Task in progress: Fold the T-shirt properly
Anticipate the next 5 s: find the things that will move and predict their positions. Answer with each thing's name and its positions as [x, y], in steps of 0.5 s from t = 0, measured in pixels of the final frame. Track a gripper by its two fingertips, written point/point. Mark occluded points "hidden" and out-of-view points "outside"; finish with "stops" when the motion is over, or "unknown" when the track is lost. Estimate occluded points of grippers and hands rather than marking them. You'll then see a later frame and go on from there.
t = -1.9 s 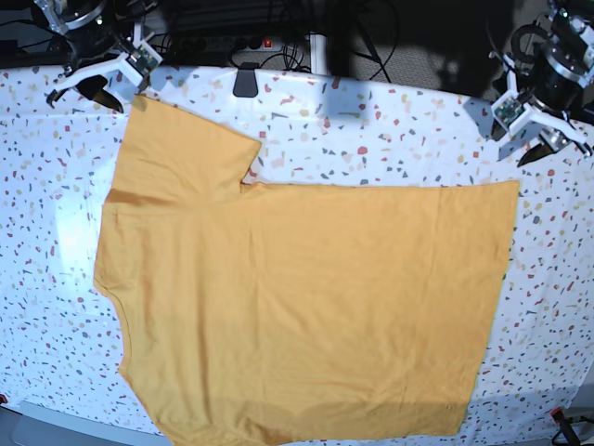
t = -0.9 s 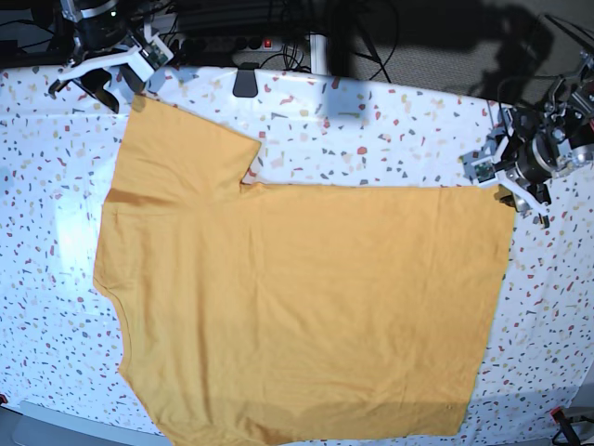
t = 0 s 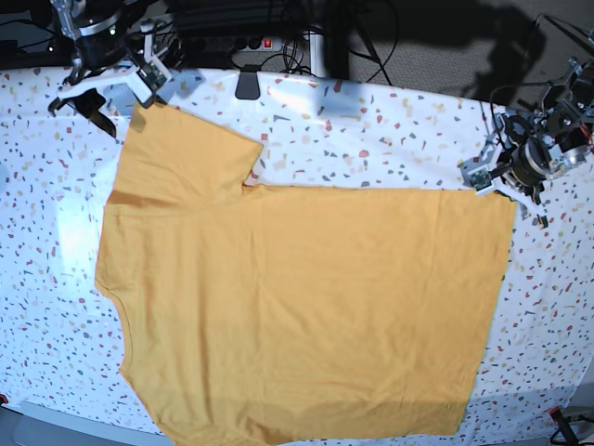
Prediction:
yellow T-shirt: [289, 298] [289, 298] [288, 299] [288, 299] [288, 300] [289, 300] [291, 304] [295, 308] [296, 309] [297, 316] [298, 327]
robot's left gripper: [497, 185]/[497, 184] [496, 193]/[496, 193] [506, 217]/[506, 217] [507, 211]/[507, 210] [506, 211]/[506, 210] [506, 211]/[506, 210] [503, 211]/[503, 211] [502, 223]/[502, 222] [509, 220]/[509, 219] [489, 253]/[489, 253] [489, 288]/[489, 287]
robot's right gripper: [157, 103]/[128, 132] [158, 107]/[129, 136] [159, 106]/[130, 135] [189, 97]/[165, 127] [194, 106]/[173, 133] [183, 121]/[183, 122] [185, 161]/[184, 162] [184, 232]/[183, 233] [199, 218]/[198, 219] [194, 262]/[193, 263] [179, 291]/[178, 292]

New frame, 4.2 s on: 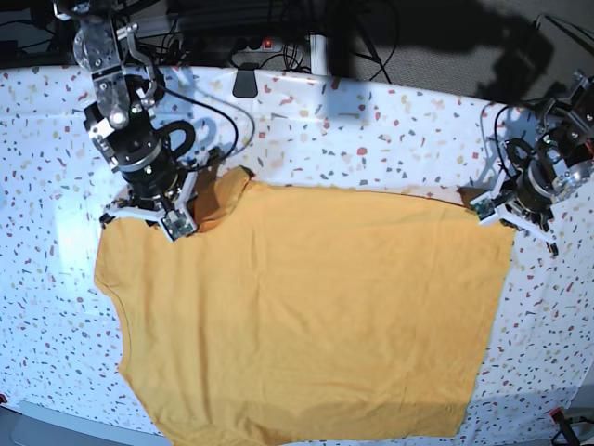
yellow T-shirt: [296, 309] [297, 320] [298, 331] [299, 340] stops
robot's left gripper: [507, 226]/[507, 225] [473, 261]/[473, 260] [499, 298]/[499, 298] [490, 312]/[489, 312] [486, 327]/[486, 327] [474, 326]/[474, 325] [469, 326]/[468, 325] [471, 342]/[471, 341] [474, 338]/[474, 338] [472, 342]/[471, 341] [480, 359]/[472, 350]
robot's right gripper: [200, 236]/[199, 237] [192, 275]/[191, 276] [170, 308]/[169, 308] [167, 340]/[167, 340] [162, 370]/[161, 371] [168, 350]/[167, 350] [166, 371]/[165, 371] [169, 370]/[168, 370] [181, 379]/[149, 395] [186, 371]/[153, 385] [187, 367]/[154, 379]

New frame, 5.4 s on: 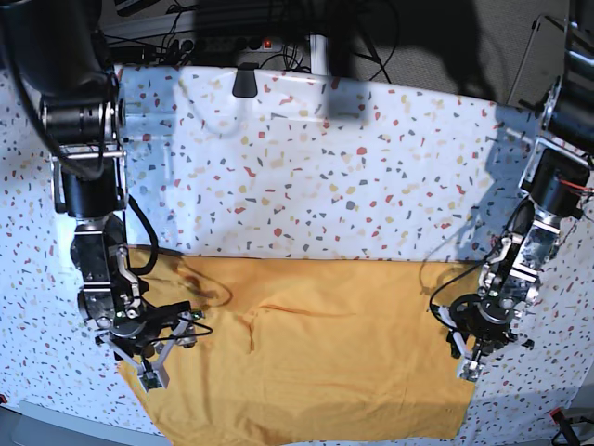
yellow T-shirt: [298, 342] [298, 342] [298, 342] [298, 342] [298, 342] [297, 338] [297, 336] [295, 334] [294, 330] [290, 306] [286, 274]
robot's left gripper: [468, 358]/[456, 353] [448, 334]/[436, 333] [441, 325]/[429, 323] [437, 293]/[425, 291] [436, 283]/[424, 280] [434, 260]/[423, 256] [432, 258]/[420, 254] [432, 265]/[420, 260] [432, 260]/[420, 256] [425, 227]/[413, 222] [430, 178]/[418, 171]
robot's right gripper: [194, 349]/[162, 358] [185, 317]/[153, 320] [179, 320]/[149, 322] [186, 289]/[156, 291] [189, 284]/[160, 287] [193, 254]/[163, 260] [188, 265]/[158, 272] [191, 311]/[160, 318] [180, 275]/[150, 278] [169, 234]/[138, 240] [168, 189]/[137, 197]

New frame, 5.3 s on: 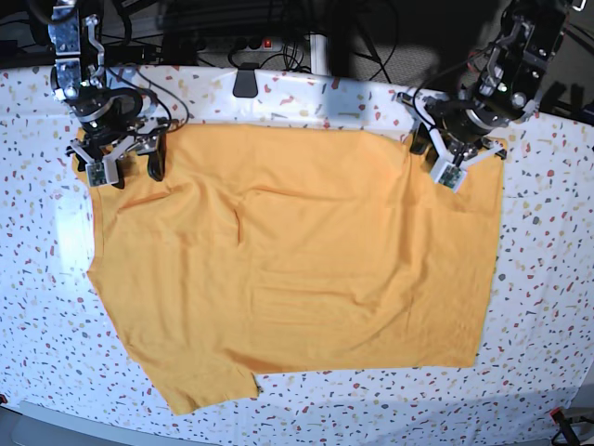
yellow T-shirt: [283, 253] [275, 219] [274, 216] [270, 213] [268, 209] stops
robot's left gripper: [419, 145]/[407, 137] [418, 133]/[405, 124] [421, 135]/[408, 126] [428, 135]/[415, 126] [437, 149]/[424, 141] [454, 191]/[440, 183] [467, 284]/[452, 277] [467, 355]/[454, 349] [464, 340]/[449, 340] [457, 310]/[441, 314] [482, 319]/[465, 323]
robot's right gripper: [176, 152]/[144, 164] [152, 112]/[120, 125] [144, 110]/[111, 123] [133, 112]/[101, 126] [142, 139]/[107, 157] [134, 195]/[97, 211] [130, 213]/[93, 228] [126, 230]/[88, 244] [131, 219]/[94, 232] [143, 214]/[106, 225] [174, 219]/[135, 227]

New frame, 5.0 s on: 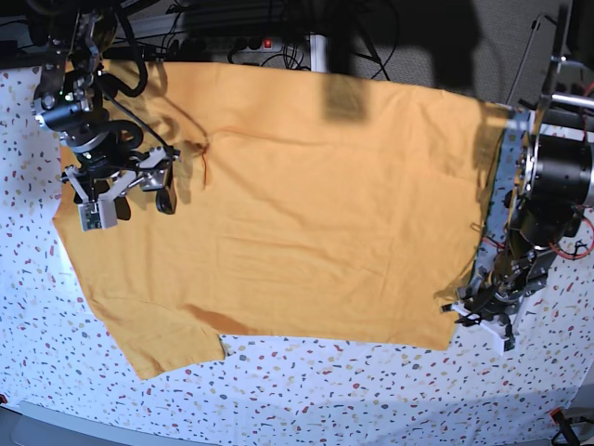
robot's left gripper: [482, 319]/[465, 323] [437, 314]/[422, 315] [454, 328]/[438, 328] [448, 309]/[433, 311] [439, 316]/[432, 316] [436, 310]/[436, 310] [437, 317]/[436, 317] [436, 317]/[435, 317] [436, 317]/[435, 317] [440, 317]/[439, 318] [454, 324]/[454, 324]
robot's right gripper: [174, 219]/[135, 227] [190, 218]/[151, 225] [191, 220]/[152, 227] [191, 216]/[152, 223] [192, 216]/[153, 223] [184, 231]/[144, 237] [133, 289]/[101, 285] [93, 278]/[65, 268] [101, 277]/[87, 273] [100, 290]/[98, 290] [100, 301]/[99, 301]

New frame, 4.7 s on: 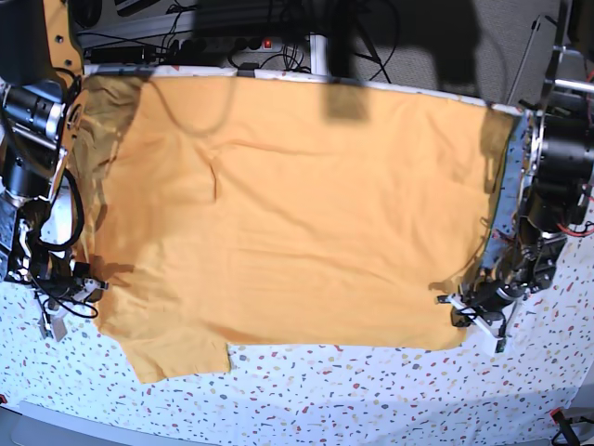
yellow T-shirt: [276, 218] [276, 208] [276, 198] [274, 191] [273, 179] [272, 175] [271, 171] stops
robot's left gripper: [454, 321]/[453, 321] [448, 315]/[448, 315] [481, 304]/[480, 304] [479, 275]/[478, 275] [487, 270]/[487, 270] [484, 230]/[483, 230] [497, 215]/[480, 207] [501, 269]/[483, 261] [473, 275]/[455, 268] [485, 266]/[468, 261] [470, 266]/[468, 266]
robot's right gripper: [101, 305]/[99, 305] [102, 276]/[100, 276] [97, 263]/[95, 263] [96, 247]/[94, 248] [68, 230]/[67, 230] [81, 198]/[80, 198] [91, 188]/[70, 192] [85, 236]/[62, 240] [83, 308]/[63, 307] [131, 312]/[109, 316] [116, 316]/[95, 315]

